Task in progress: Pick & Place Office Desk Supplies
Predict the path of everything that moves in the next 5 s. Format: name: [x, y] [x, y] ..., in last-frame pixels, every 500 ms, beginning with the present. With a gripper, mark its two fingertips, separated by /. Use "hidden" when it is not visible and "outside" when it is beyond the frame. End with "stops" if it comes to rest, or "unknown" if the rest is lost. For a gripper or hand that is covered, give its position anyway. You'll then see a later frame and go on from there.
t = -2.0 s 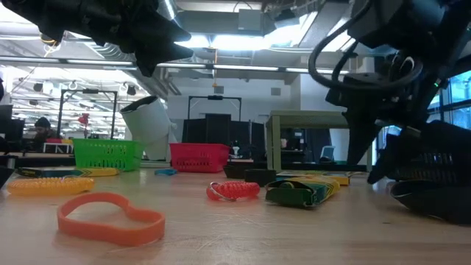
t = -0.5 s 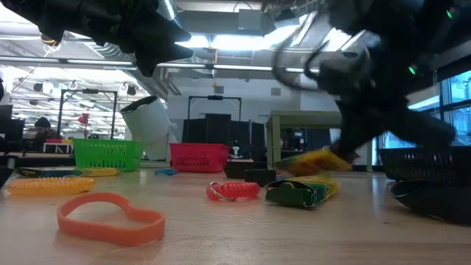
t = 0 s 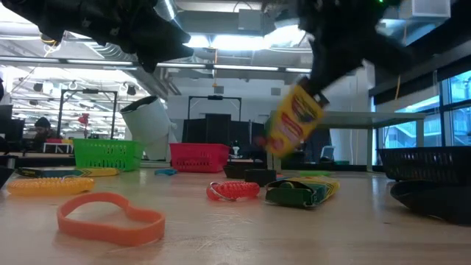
yellow Crayola crayon box: [293, 120] [272, 90] [252, 60] [245, 55] [239, 51] [233, 58] [217, 82] [204, 108] [205, 135] [207, 147] hidden
robot's left gripper: [194, 52]/[191, 41] [204, 58]/[204, 52] [229, 55]/[227, 49] [238, 65]/[239, 62] [239, 63]/[239, 63] [235, 68]/[235, 67] [212, 77]/[213, 76] [204, 116]/[205, 116] [203, 149]/[204, 149] [203, 153]/[208, 152] [216, 126]/[225, 124]
robot's right gripper: [306, 93]/[306, 93] [277, 47]/[277, 47] [272, 42]/[272, 42] [260, 33]/[260, 33] [260, 34]/[261, 34] [260, 25]/[265, 27] [303, 14]/[306, 19] [335, 33]/[337, 38] [335, 38]/[338, 43] stops

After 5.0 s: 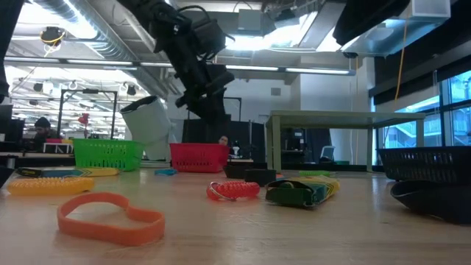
robot's left gripper: [216, 126]/[225, 124] [228, 87]/[234, 81] [223, 28]/[225, 14] [205, 33]/[206, 18] [204, 34]/[205, 19] [201, 46]/[203, 32] stops
robot's right gripper: [335, 38]/[339, 43] [347, 40]/[346, 47] [372, 21]/[345, 33] [340, 15]/[308, 27] [334, 106]/[295, 107] [338, 169]/[293, 162] [328, 168]/[277, 158] [331, 176]/[279, 168] [340, 197]/[285, 188] [328, 196]/[293, 190] [315, 191]/[305, 190]

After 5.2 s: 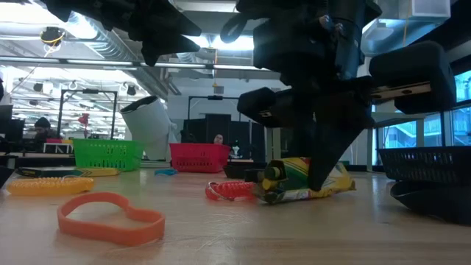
crumpled yellow and green crayon box: [304, 180] [319, 151] [301, 113] [287, 86] [273, 59] [264, 55] [257, 50] [250, 46] [248, 45] [250, 43] [253, 39]
robot's left gripper: [200, 48]/[201, 34] [200, 44]/[199, 28] [199, 59]/[200, 28] [228, 50]/[230, 0] [241, 73]/[246, 24] [244, 72]/[249, 25] [242, 65]/[247, 14] [243, 62]/[247, 13] [243, 57]/[247, 23] [243, 55]/[247, 22] [247, 44]/[249, 20]
robot's right gripper: [317, 191]/[306, 190] [325, 155]/[315, 155] [305, 116]/[297, 117] [273, 73]/[266, 73] [278, 65]/[271, 65] [267, 61]/[261, 60] [258, 57]/[251, 56] [250, 52]/[244, 51] [250, 51]/[244, 50] [249, 49]/[243, 49] [248, 44]/[232, 43]

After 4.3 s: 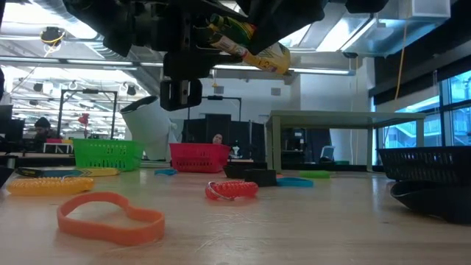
crumpled yellow and green crayon box: [249, 44] [252, 40] [255, 37] [259, 30] [263, 21] [267, 15] [271, 4] [266, 29] [233, 54] [200, 78] [197, 105]
robot's left gripper: [243, 56]/[247, 22] [245, 50]/[249, 18] [247, 35]/[248, 22] [249, 35]/[250, 21] [253, 23]/[254, 10] [256, 23]/[257, 15] [261, 15]/[261, 8] [263, 35]/[263, 29] [247, 44]/[247, 40] [192, 84]/[193, 82] [189, 112]/[191, 111]
robot's right gripper: [249, 50]/[243, 49] [248, 47]/[237, 46] [246, 42]/[230, 41] [246, 40]/[228, 38] [251, 24]/[233, 24] [255, 24]/[238, 24] [261, 6]/[246, 8] outside/[261, 4] outside/[296, 6] [333, 8]/[319, 19] [326, 73]/[319, 83]

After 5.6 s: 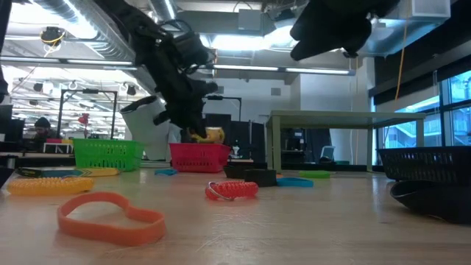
robot's left gripper: [202, 140]/[204, 140] [199, 155]/[201, 154] [196, 156]/[201, 154] [203, 146]/[213, 142] [176, 119]/[185, 117] [139, 109]/[145, 111] [124, 83]/[133, 84] [164, 61]/[168, 49] [173, 69]/[176, 60] [185, 89]/[189, 81] [195, 79]/[196, 70]
robot's right gripper: [296, 35]/[295, 55] [307, 21]/[303, 45] [305, 15]/[301, 41] [305, 6]/[299, 35] [307, 5]/[301, 34] [307, 4]/[301, 33] [324, 19]/[313, 49] [313, 86]/[294, 90] [287, 103]/[274, 107] [269, 117]/[258, 119] [272, 152]/[259, 151]

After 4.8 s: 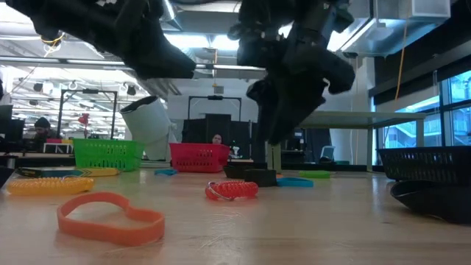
wide black wristband: [260, 177] [260, 177] [260, 177] [259, 177] [268, 165] [305, 124] [361, 96] [419, 116] [450, 137] hidden hidden
blue silicone wristband: [293, 182] [293, 182] [293, 182] [293, 182] [299, 183] [310, 184] stops
robot's right gripper: [272, 143]/[258, 142] [270, 162]/[257, 160] [268, 171]/[256, 170] [265, 188]/[258, 186] [262, 184]/[262, 184] [307, 120]/[307, 120] [356, 95]/[356, 95] [425, 120]/[425, 120] [463, 151]/[463, 151] [461, 156]/[460, 156] [463, 156]/[458, 157]

